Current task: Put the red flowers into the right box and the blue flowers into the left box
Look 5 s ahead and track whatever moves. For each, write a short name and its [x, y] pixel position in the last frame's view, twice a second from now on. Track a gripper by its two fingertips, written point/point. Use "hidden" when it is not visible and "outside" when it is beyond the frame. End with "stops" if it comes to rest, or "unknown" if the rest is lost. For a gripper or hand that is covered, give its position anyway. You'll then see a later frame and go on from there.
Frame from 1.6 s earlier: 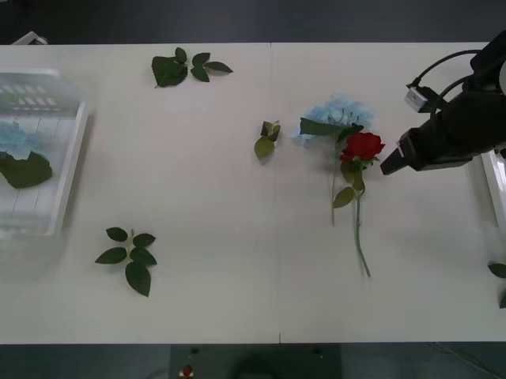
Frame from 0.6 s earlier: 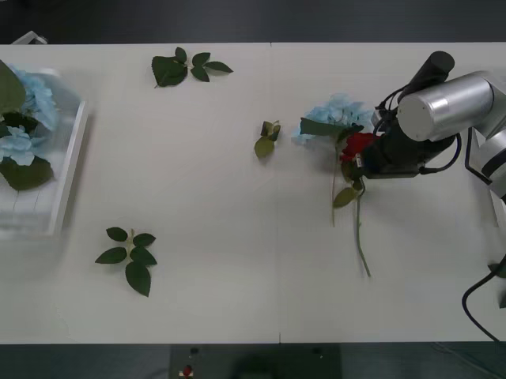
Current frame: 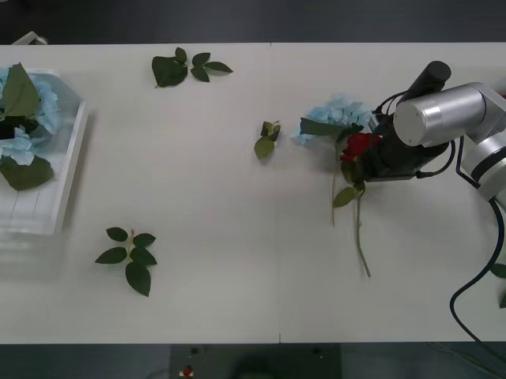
red rose: [357, 182] [369, 176] [380, 170] [391, 163] [419, 162] [446, 160] [457, 159] stops
left gripper: outside outside outside [187, 166]/[202, 190] [187, 163]/[202, 187] [188, 161]/[203, 183] [188, 159]/[203, 181] [187, 156]/[202, 177] [187, 156]/[202, 177] [187, 155]/[202, 174] [187, 154]/[202, 172]
right gripper: [353, 178]/[358, 167] [365, 168]/[369, 159] [376, 158]/[379, 152] [387, 148]/[390, 144] [411, 146]/[414, 142] [436, 145]/[439, 139] [467, 139]/[473, 128] [466, 178]/[473, 161] [463, 190]/[470, 166] [463, 187]/[469, 165] [463, 184]/[468, 165]

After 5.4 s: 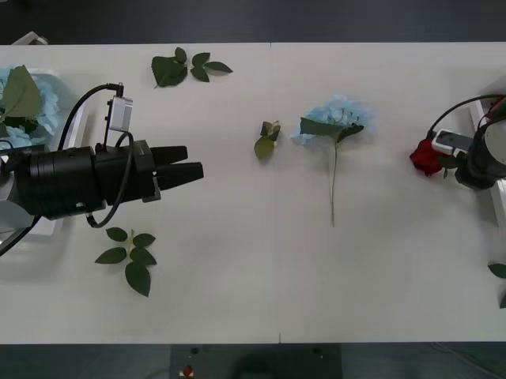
red rose: [457, 159] [459, 160] [492, 93] hidden hidden hidden [499, 144] [499, 144] [499, 144] hidden hidden
right gripper: [463, 181]/[466, 164] [460, 178]/[463, 171] outside outside outside outside outside [393, 109]/[403, 99] [326, 137]/[334, 122] [316, 150]/[323, 134] [319, 158]/[327, 143]

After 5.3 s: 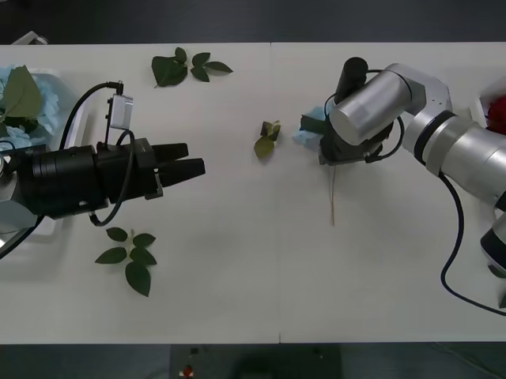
blue flower with thin stem: [334, 138] [334, 129] [335, 120] [311, 92] [280, 60] [249, 28] [239, 26] [229, 25] [209, 22] [146, 14] [97, 32]
left gripper: [187, 150]/[204, 167] [187, 149]/[204, 166] [187, 149]/[204, 165] [202, 143]/[220, 159] [220, 137]/[240, 151] [238, 130]/[260, 143] [241, 127]/[260, 134] [244, 124]/[260, 126] [234, 117]/[247, 116] [173, 100]/[184, 100] outside
right gripper: [321, 163]/[329, 148] [328, 152]/[334, 142] [335, 141]/[339, 136] [311, 115]/[314, 111] [278, 85]/[282, 80] [246, 54]/[250, 50] [237, 55]/[241, 50] [228, 55]/[233, 50] [224, 56]/[231, 49] [239, 61]/[253, 43] [271, 84]/[283, 59]

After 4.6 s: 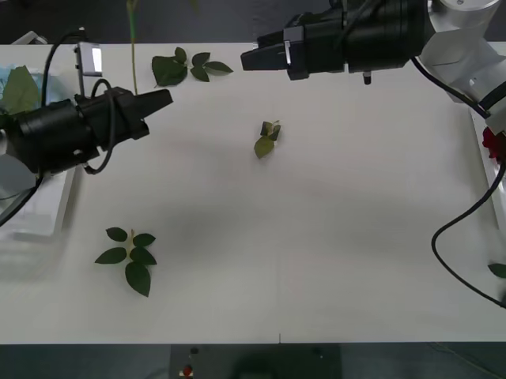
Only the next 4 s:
blue flower with thin stem: [134, 12] [88, 37] [42, 63] [6, 88] [14, 111] [18, 113] [22, 116] [26, 119] [30, 122]
blue flower with broad leaf: [22, 107] [22, 107] [22, 107] [23, 107] [25, 108] [31, 109] [37, 110] [41, 111] [43, 111]
left gripper: [161, 96]/[171, 96] outside outside outside outside outside [104, 150]/[122, 162] [133, 136]/[153, 149] [172, 118]/[195, 131]
right gripper: [242, 62]/[258, 42] [278, 89]/[289, 64] [315, 117]/[320, 85] [344, 139]/[345, 103] stops

